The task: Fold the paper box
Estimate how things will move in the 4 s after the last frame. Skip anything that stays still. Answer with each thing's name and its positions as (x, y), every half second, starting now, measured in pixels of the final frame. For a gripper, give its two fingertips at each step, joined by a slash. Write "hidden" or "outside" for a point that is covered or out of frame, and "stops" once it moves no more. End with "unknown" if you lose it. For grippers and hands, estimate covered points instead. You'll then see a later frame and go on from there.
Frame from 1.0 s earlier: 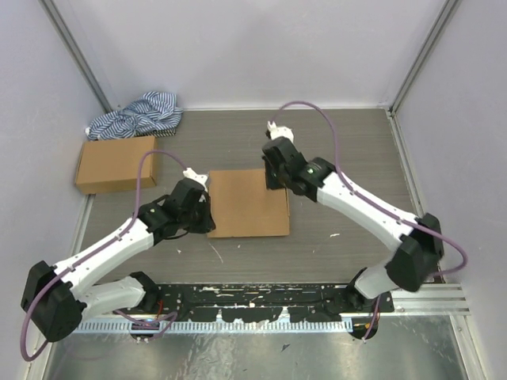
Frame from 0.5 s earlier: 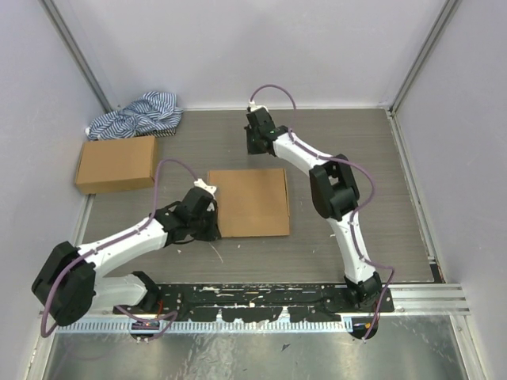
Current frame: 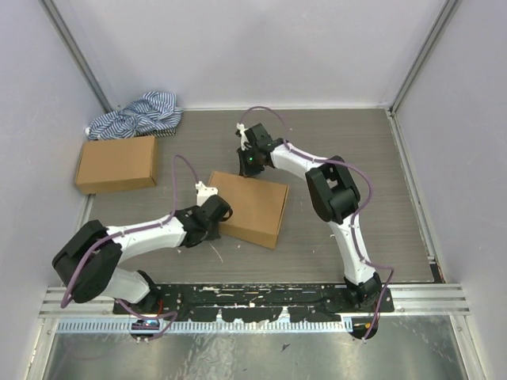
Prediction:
brown cardboard box: (246, 209) (248, 212) (249, 214) (248, 215) (253, 218) (251, 211) (249, 207) stops
robot's left gripper: (212, 231)/(212, 231) (212, 232)/(212, 232) (238, 237)/(241, 238) (270, 257)/(272, 257) (289, 249)/(290, 250) (280, 240)/(283, 240) (278, 232)/(285, 235) (261, 222)/(288, 233) (140, 196)/(169, 188)
robot's right gripper: (240, 178)/(240, 178) (239, 180)/(239, 180) (247, 178)/(247, 178) (286, 189)/(286, 189) (280, 188)/(280, 188) (281, 182)/(281, 182) (284, 162)/(286, 162) (298, 152)/(326, 157) (309, 181)/(336, 186)

